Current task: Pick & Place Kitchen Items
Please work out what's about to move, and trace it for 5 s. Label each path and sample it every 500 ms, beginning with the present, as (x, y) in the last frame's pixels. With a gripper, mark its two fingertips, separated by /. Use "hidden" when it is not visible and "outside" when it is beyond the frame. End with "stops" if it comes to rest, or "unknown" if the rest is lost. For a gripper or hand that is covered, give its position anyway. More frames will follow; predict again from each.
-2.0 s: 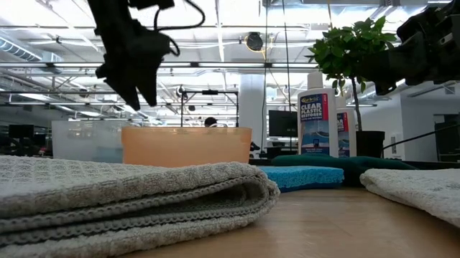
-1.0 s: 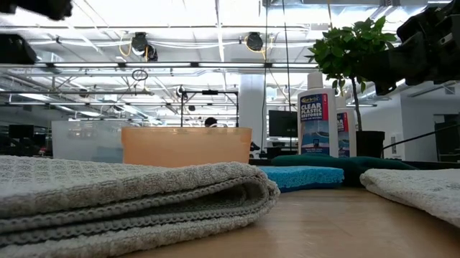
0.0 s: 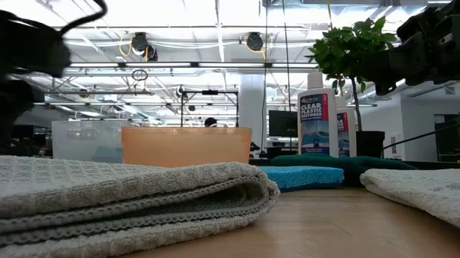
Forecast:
robot's left gripper: (1, 172)/outside (43, 172)/(47, 171) (76, 147)/(39, 136) (75, 146)/(11, 139) (84, 166)/(21, 175) (92, 165)/(41, 174) (97, 163)/(53, 173) (90, 172)/(32, 190) (101, 178)/(48, 194) (109, 179)/(55, 194) (94, 192)/(46, 203)

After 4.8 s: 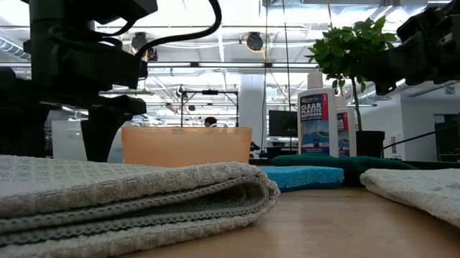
light blue sponge: hidden hidden hidden (95, 175) (98, 168) (102, 132) (100, 93) (99, 70) (110, 76) (118, 86) (115, 95)
robot's left gripper: (99, 190)/(47, 202) (92, 192)/(58, 202) (91, 191)/(75, 200) (108, 186)/(105, 194) (112, 183)/(112, 189) (122, 138)/(121, 130) (113, 105)/(108, 94) (110, 74)/(114, 65) (110, 84)/(125, 78) (110, 91)/(130, 88) (108, 97)/(129, 95)

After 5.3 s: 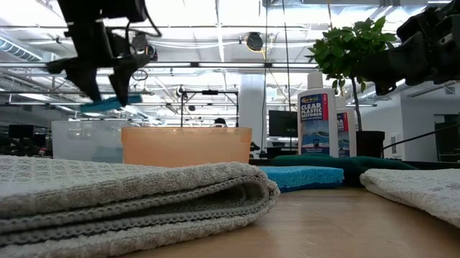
light blue sponge: (111, 104) (117, 110) (123, 117) (127, 123) (121, 131) (124, 131) (118, 140) (119, 141) (120, 142) stops
robot's left gripper: (101, 107)/(123, 107) (109, 113)/(131, 111) (119, 118)/(140, 116) (117, 126)/(139, 126) (115, 135)/(137, 136) (119, 136)/(141, 137) (111, 149)/(134, 150) (114, 150)/(134, 152) (119, 149)/(138, 151) (115, 148)/(143, 151) (115, 148)/(143, 151)

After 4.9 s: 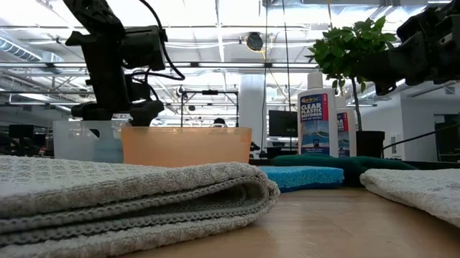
robot's left gripper: (115, 149)/(144, 151) (125, 131)/(151, 133) (128, 97)/(150, 90) (120, 62)/(132, 48) (129, 56)/(126, 38) (118, 41)/(105, 24) (116, 42)/(101, 25) (116, 42)/(101, 24) (116, 42)/(103, 22) (120, 39)/(105, 23) (120, 33)/(107, 21)
robot's right gripper: (365, 73)/(357, 79) (365, 73)/(357, 79) (365, 73)/(357, 79) (365, 73)/(357, 80) (365, 73)/(357, 80) (365, 73)/(357, 80) (359, 77)/(353, 77) (364, 66)/(356, 68) outside outside outside

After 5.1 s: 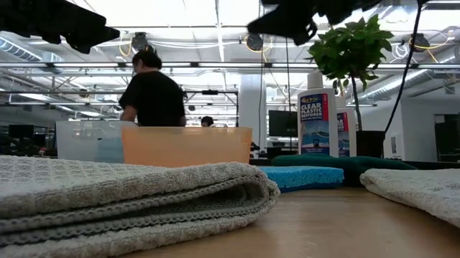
wavy blue scrub sponge: (293, 178) (293, 178) (293, 178) (291, 178) (284, 171) (273, 157) (257, 122) (237, 73) (222, 38) (216, 29) (215, 28)
robot's left gripper: (120, 33)/(107, 20) (121, 33)/(107, 20) (120, 33)/(108, 21) (120, 33)/(107, 21) (120, 33)/(108, 21) (120, 34)/(109, 23) (119, 33)/(110, 24) (121, 24)/(111, 12) (121, 12)/(112, 0) (132, 20)/outside (158, 25)/outside
robot's right gripper: outside/(246, 22) (265, 143)/(249, 143) (268, 162)/(255, 160) (255, 136)/(244, 141) (272, 196)/(257, 185) (267, 174)/(258, 171) (268, 158)/(264, 157) (234, 72)/(234, 73) (217, 40)/(217, 40) (214, 34)/(214, 34) (214, 33)/(214, 34)

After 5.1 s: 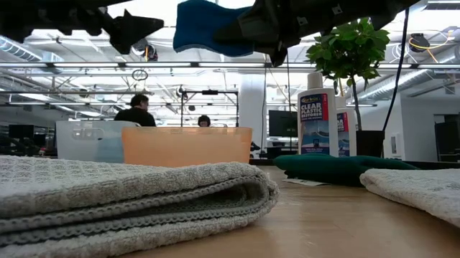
robot's left gripper: (165, 22)/outside (200, 32)/(189, 2) (213, 33)/(208, 5) (212, 27)/(209, 14) (210, 19)/(210, 18) (211, 21)/(209, 15) (210, 22)/(208, 17) (204, 19)/(202, 14) (204, 20)/(203, 14) (204, 20)/(203, 15) (204, 16)/(202, 11)

